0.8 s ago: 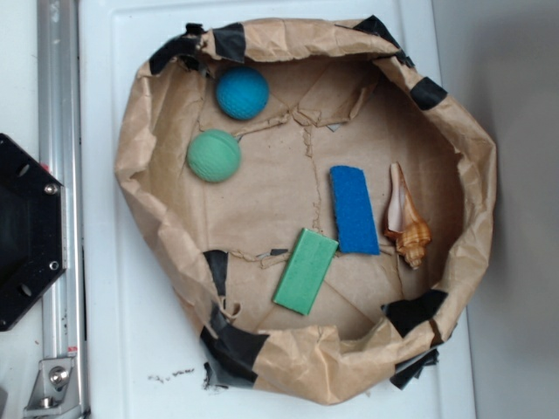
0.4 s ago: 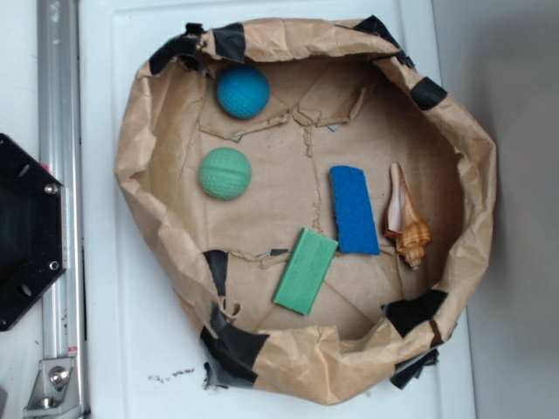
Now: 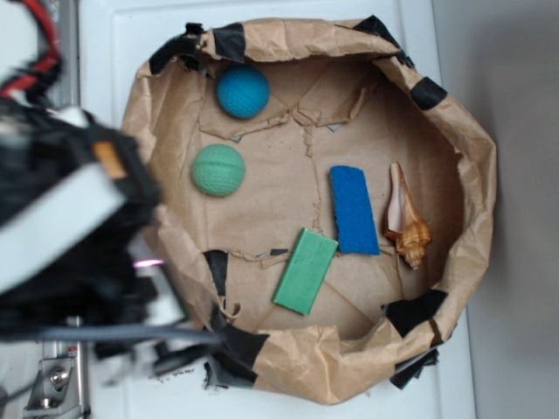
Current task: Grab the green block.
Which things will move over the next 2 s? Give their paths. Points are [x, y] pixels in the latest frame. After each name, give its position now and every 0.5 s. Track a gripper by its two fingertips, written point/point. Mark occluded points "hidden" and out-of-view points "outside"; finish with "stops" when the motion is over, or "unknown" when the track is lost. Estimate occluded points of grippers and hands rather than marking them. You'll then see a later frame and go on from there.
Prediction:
blue sponge: [354, 210] [353, 212] [348, 218] stops
black robot gripper: [135, 188]/[118, 292] [264, 195]/[251, 289] [295, 230]/[285, 293] [300, 235]/[293, 287] [296, 186]/[296, 243]

